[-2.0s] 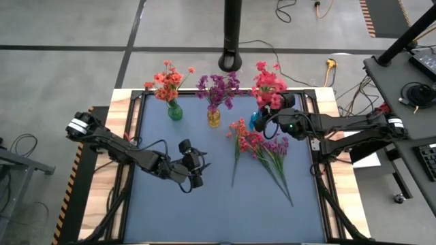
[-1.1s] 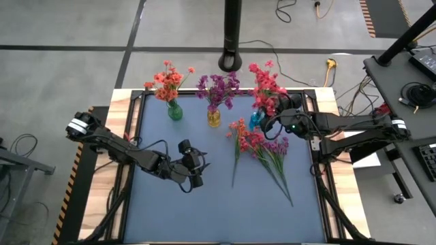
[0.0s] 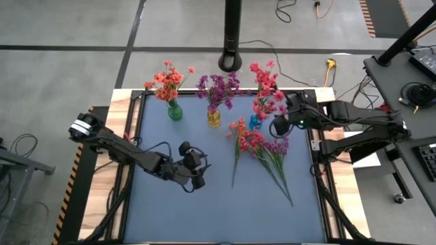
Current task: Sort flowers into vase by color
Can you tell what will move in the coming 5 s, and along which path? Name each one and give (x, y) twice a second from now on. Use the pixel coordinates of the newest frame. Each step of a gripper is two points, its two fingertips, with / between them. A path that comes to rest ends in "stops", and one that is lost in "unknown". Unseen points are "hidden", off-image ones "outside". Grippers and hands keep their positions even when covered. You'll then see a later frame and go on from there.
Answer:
pink flower bunch: (263, 160) (263, 160) (263, 160) (263, 160) (263, 160) (264, 160) (265, 161) (265, 162) (264, 163) (260, 166) (257, 168)
robot's left gripper: (207, 156)/(210, 164) (219, 165)/(222, 173) (228, 171)/(231, 179) (232, 163)/(236, 170) (236, 159)/(242, 169) (236, 158)/(240, 162) (236, 160)/(237, 160) (227, 158)/(227, 158) (216, 157)/(216, 157) (210, 160)/(210, 160) (202, 155)/(202, 155)
robot's right gripper: (275, 116)/(285, 108) (281, 126)/(292, 119) (282, 142)/(292, 135) (283, 151)/(292, 144) (280, 153)/(289, 145) (278, 155)/(287, 146) (278, 155)/(287, 146) (277, 155)/(285, 146) (276, 154)/(284, 145) (275, 156)/(283, 146) (270, 165)/(277, 154)

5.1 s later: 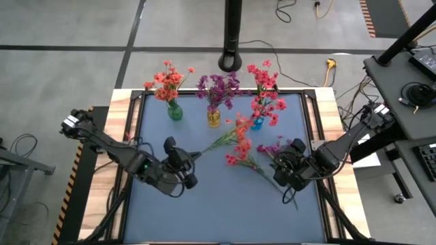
orange flower bunch: (230, 138) (233, 140) (240, 163) (240, 162) (256, 166) (255, 170) (254, 175) (247, 178) (240, 180) (237, 179) (221, 166)
robot's left gripper: (200, 153)/(200, 153) (198, 154)/(198, 154) (204, 172)/(204, 172) (206, 174)/(206, 174) (221, 179)/(221, 179) (223, 179)/(223, 180) (222, 171)/(224, 178) (224, 170)/(227, 184) (233, 169)/(235, 184) (237, 173)/(238, 176) (230, 166)/(230, 167)
robot's right gripper: (270, 165)/(277, 154) (270, 165)/(276, 154) (254, 175)/(257, 162) (243, 181)/(246, 166) (233, 184)/(236, 170) (231, 181)/(232, 171) (231, 177)/(231, 175) (226, 177)/(227, 176) (223, 178)/(224, 177) (223, 179)/(224, 176) (226, 181)/(227, 172)

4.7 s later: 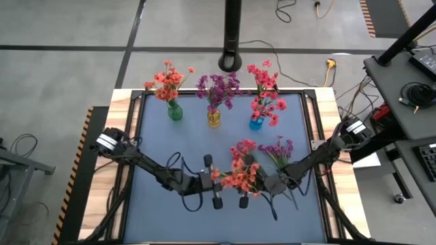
orange flower bunch: (236, 178) (212, 158) (189, 128) (171, 100) (170, 92) (169, 89) (169, 88) (167, 91) (166, 95) stops
robot's left gripper: (237, 175)/(237, 175) (220, 157)/(221, 158) (187, 115)/(187, 115) (182, 98)/(182, 98) (178, 91)/(178, 91) (179, 89)/(179, 90) (177, 88)/(178, 89) (175, 87)/(179, 89) (168, 90)/(177, 95) (163, 94)/(174, 99) (163, 94)/(174, 100)
robot's right gripper: (223, 181)/(224, 175) (229, 180)/(231, 170) (230, 177)/(231, 166) (229, 174)/(231, 164) stops

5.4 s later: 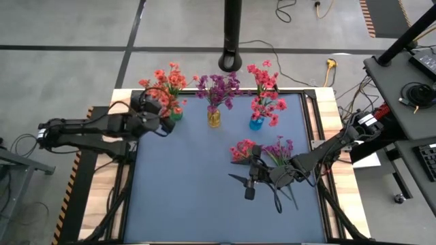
purple flower bunch: (281, 165) (281, 165) (281, 165) (281, 165) (281, 165) (281, 165) (281, 165) (281, 164) (280, 163) (276, 162) (265, 160)
robot's left gripper: (160, 100)/(170, 107) (151, 110)/(161, 118) (144, 115)/(152, 124) (153, 129)/(159, 140) (159, 161)/(164, 174) (167, 182)/(172, 195) (180, 188)/(185, 200) (185, 177)/(190, 187) (186, 169)/(192, 178) stops
robot's right gripper: (229, 173)/(231, 163) (229, 173)/(231, 163) (229, 174)/(231, 163) (242, 170)/(245, 162) (254, 176)/(258, 169) (269, 176)/(274, 169) (281, 175)/(289, 168) (283, 171)/(292, 163) (278, 172)/(286, 166) (280, 169)/(282, 167) (276, 167)/(277, 166)

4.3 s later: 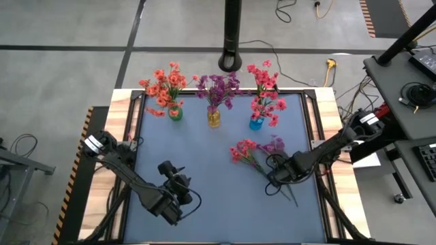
purple flower bunch: (280, 163) (269, 161) (259, 159) (239, 150) (228, 132) (224, 122) (221, 119) (219, 116) (217, 114) (216, 112) (214, 111)
robot's left gripper: (185, 167)/(190, 176) (186, 167)/(191, 176) (191, 167)/(196, 176) (192, 167)/(196, 177) (198, 159)/(199, 169) (187, 158)/(187, 165) (176, 138)/(177, 144) (172, 132)/(174, 138) (179, 142)/(181, 148) (190, 145)/(193, 150) (193, 142)/(195, 147)
robot's right gripper: (279, 170)/(283, 167) (280, 169)/(281, 169) (269, 162)/(269, 161) (239, 161)/(239, 160) (223, 134)/(223, 133) (217, 127)/(217, 126) (215, 120)/(216, 119) (215, 107)/(216, 106) (215, 104)/(215, 104) (212, 108)/(213, 107) (211, 107)/(212, 106)

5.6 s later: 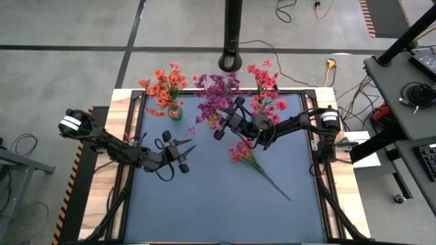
purple flower bunch: (213, 110) (213, 110) (214, 103) (214, 101) (213, 101) (213, 111) (211, 111) (208, 111) (207, 108) stops
robot's right gripper: (210, 107)/(211, 106) (210, 107)/(210, 106) (212, 103)/(212, 102) (212, 103)/(213, 102) (210, 104)/(213, 100) (210, 111)/(217, 104) (210, 119)/(221, 109) (205, 115)/(212, 108) (206, 111)/(209, 108) (210, 106)/(211, 105) (211, 107)/(212, 106)

